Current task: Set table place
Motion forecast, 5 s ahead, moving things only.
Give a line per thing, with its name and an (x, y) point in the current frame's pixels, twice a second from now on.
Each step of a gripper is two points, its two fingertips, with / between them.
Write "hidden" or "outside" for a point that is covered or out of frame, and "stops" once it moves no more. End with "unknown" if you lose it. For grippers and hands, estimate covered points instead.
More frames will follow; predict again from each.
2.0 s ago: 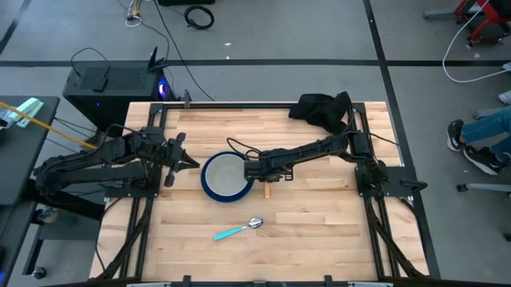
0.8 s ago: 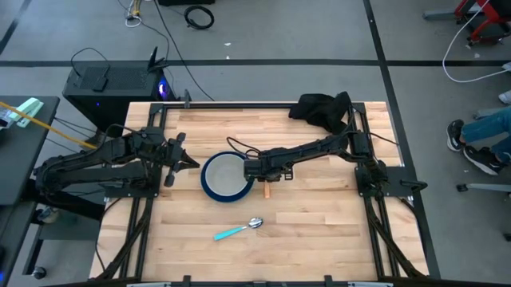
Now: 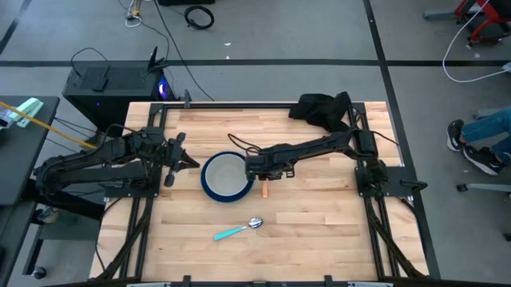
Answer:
robot's right gripper: (264, 177)/(269, 177) (274, 174)/(279, 172) (297, 174)/(301, 171) (307, 179)/(311, 175) (274, 215)/(275, 209) (270, 165)/(272, 158) (312, 142)/(314, 136) (303, 171)/(304, 166) (304, 177)/(305, 171) stops

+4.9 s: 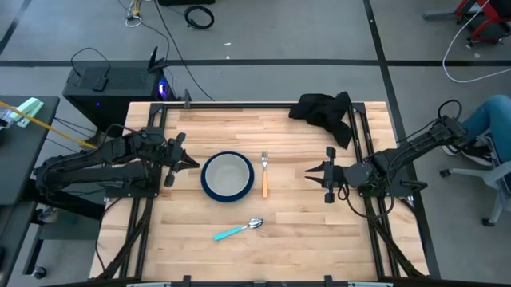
robot's left gripper: (200, 165)/(199, 166) (200, 165)/(199, 166) (200, 165)/(199, 166) (200, 165)/(199, 166) (200, 165)/(199, 166) (200, 165)/(199, 167) (200, 165)/(199, 166) (200, 165)/(199, 166) (204, 158)/(204, 159) (190, 153)/(190, 153) (149, 187)/(148, 188)

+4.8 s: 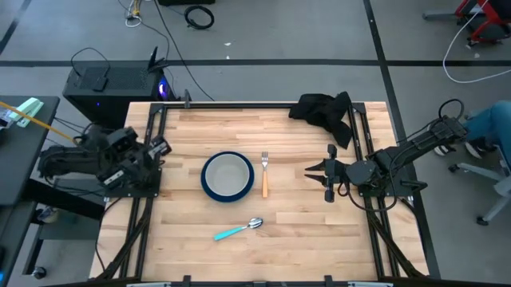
robot's left gripper: (147, 173)/(146, 173) (180, 205)/(179, 206) (209, 203)/(209, 204) (224, 218)/(224, 220) (230, 221)/(231, 224) (232, 232)/(231, 238) (233, 228)/(232, 236) (237, 225)/(236, 233) (237, 225)/(238, 232) (237, 225)/(238, 229) (231, 229)/(230, 232)

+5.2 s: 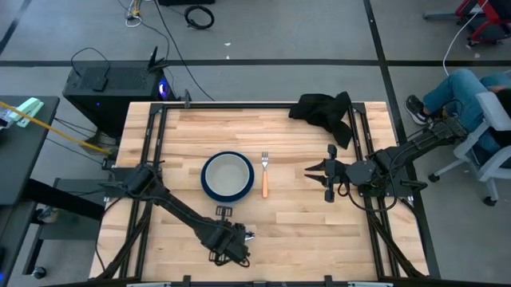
spoon with turquoise handle: (230, 234) (229, 215) (212, 173) (213, 172) (214, 171) (216, 171) stops
robot's left gripper: (225, 231)/(225, 233) (223, 214)/(223, 216) (207, 178)/(207, 181) (202, 164)/(203, 167) (209, 169)/(209, 172) (212, 170)/(212, 173) (214, 170)/(214, 172) (214, 173)/(214, 176) stops

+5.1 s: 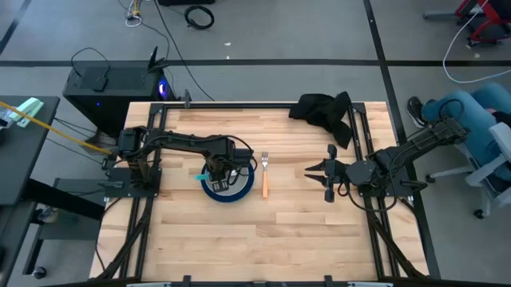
robot's left gripper: (214, 172)/(215, 177) (214, 172)/(215, 177) (229, 164)/(230, 169) (227, 148)/(227, 153) (202, 161)/(202, 167) (208, 213)/(202, 216) (197, 165)/(194, 169) (173, 151)/(172, 156) (187, 135)/(189, 139) (197, 146)/(197, 150) (199, 152)/(199, 156)

